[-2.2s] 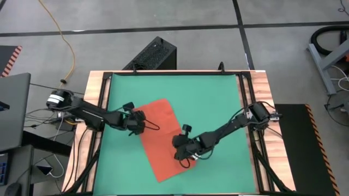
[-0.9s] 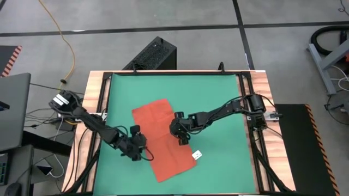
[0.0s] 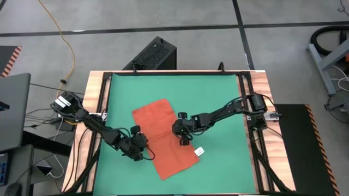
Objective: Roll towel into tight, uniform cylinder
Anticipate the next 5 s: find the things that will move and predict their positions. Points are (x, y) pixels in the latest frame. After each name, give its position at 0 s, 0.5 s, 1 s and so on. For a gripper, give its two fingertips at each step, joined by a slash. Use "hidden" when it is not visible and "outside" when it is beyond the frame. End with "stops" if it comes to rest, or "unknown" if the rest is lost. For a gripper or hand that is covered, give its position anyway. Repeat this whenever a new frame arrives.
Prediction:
orange towel: (165, 138) (161, 136) (156, 123) (157, 106) (160, 109) (162, 112) (165, 115) (164, 86) (167, 94) (168, 117) (167, 122)
robot's left gripper: (145, 140)/(145, 144) (145, 139)/(145, 139) (144, 118)/(144, 118) (145, 92)/(145, 92) (148, 73)/(148, 73) (148, 96)/(148, 96) (149, 99)/(149, 99) (151, 66)/(151, 66) (149, 106)/(149, 106) (150, 131)/(150, 131) (148, 138)/(147, 142)
robot's right gripper: (177, 130)/(177, 129) (172, 129)/(172, 129) (167, 113)/(167, 113) (167, 90)/(167, 90) (170, 74)/(170, 74) (172, 95)/(172, 95) (175, 104)/(175, 104) (185, 69)/(185, 69) (182, 105)/(182, 105) (181, 130)/(181, 128) (181, 146)/(183, 139)

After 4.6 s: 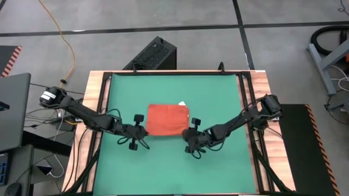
orange towel: (167, 120) (167, 122) (167, 123) (167, 123) (167, 123) (169, 128) (170, 132) (171, 137) stops
robot's left gripper: (149, 133)/(149, 134) (148, 136)/(147, 141) (150, 132)/(150, 137) (150, 132)/(150, 137) (150, 132)/(149, 137) (151, 132)/(150, 137) (153, 135)/(152, 140) (152, 139)/(151, 144) (152, 141)/(150, 146) (156, 146)/(154, 150) (155, 148)/(153, 152)
robot's right gripper: (182, 134)/(182, 132) (182, 142)/(184, 135) (181, 143)/(182, 136) (184, 144)/(185, 137) (183, 142)/(183, 140) (183, 153)/(183, 153) (182, 164)/(182, 160) (179, 167)/(180, 159) (181, 161)/(183, 156) (183, 158)/(183, 157) (187, 155)/(187, 155)

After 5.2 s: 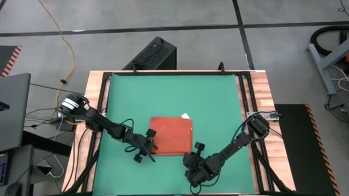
orange towel: (171, 136) (170, 136) (171, 135) (167, 133) (167, 132) (166, 130) stops
robot's left gripper: (156, 150)/(154, 154) (155, 140)/(154, 144) (155, 141)/(153, 145) (153, 142)/(151, 146) (153, 142)/(151, 146) (153, 142)/(151, 146) (154, 141)/(152, 145) (149, 134)/(147, 139) (151, 146)/(151, 147) (155, 143)/(155, 143) (153, 141)/(153, 141)
robot's right gripper: (187, 154)/(187, 154) (187, 152)/(187, 152) (187, 146)/(187, 146) (185, 139)/(185, 139) (183, 132)/(183, 132) (182, 131)/(182, 131) (181, 133)/(181, 133) stops

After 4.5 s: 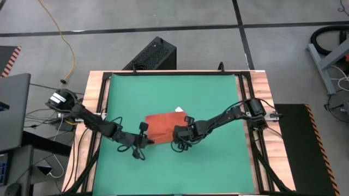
robot's right gripper: (180, 133)/(180, 133) (179, 133)/(179, 132) (179, 133)/(179, 132) (180, 130)/(180, 129) (186, 128)/(186, 126) (187, 130)/(189, 126) (188, 130)/(191, 125) (184, 129)/(184, 127) (187, 128)/(187, 128) (188, 125)/(188, 125) (180, 130)/(181, 129)

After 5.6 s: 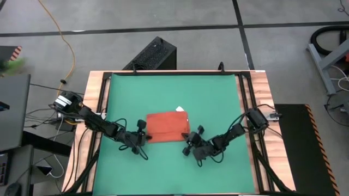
robot's left gripper: (149, 136)/(149, 136) (150, 131)/(150, 131) (152, 135)/(152, 135) (155, 136)/(155, 136) (153, 136)/(153, 136) (153, 137)/(153, 137) (153, 137)/(153, 137) (153, 137)/(153, 137) (153, 138)/(153, 138) (155, 140)/(155, 140) (156, 142)/(156, 142)
robot's right gripper: (184, 136)/(184, 136) (182, 139)/(182, 138) (182, 138)/(182, 137) (182, 138)/(182, 138) (186, 136)/(186, 136) (186, 135)/(188, 133) (181, 143)/(182, 135) (188, 139)/(189, 132) stops

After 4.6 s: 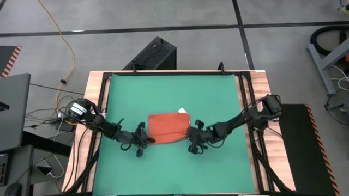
orange towel: (169, 128) (172, 128) (176, 127) (179, 126) (182, 124) (183, 122) (182, 122) (182, 121) (181, 121) (179, 118) (178, 118)
robot's left gripper: (156, 141)/(156, 141) (156, 142)/(156, 142) (157, 138)/(157, 138) (158, 140)/(158, 140) (159, 139)/(159, 139) (164, 138)/(164, 138) (170, 137)/(170, 137) (171, 133)/(171, 133) (170, 131)/(170, 131) (167, 132)/(167, 132) (166, 133)/(166, 133)
robot's right gripper: (189, 140)/(189, 140) (191, 138)/(191, 138) (191, 137)/(191, 137) (193, 132)/(193, 132) (196, 128)/(196, 128) (198, 126)/(198, 126) (196, 126)/(196, 126) (195, 126)/(195, 126) (195, 125)/(195, 125) (195, 114)/(197, 113) (195, 108)/(197, 106)

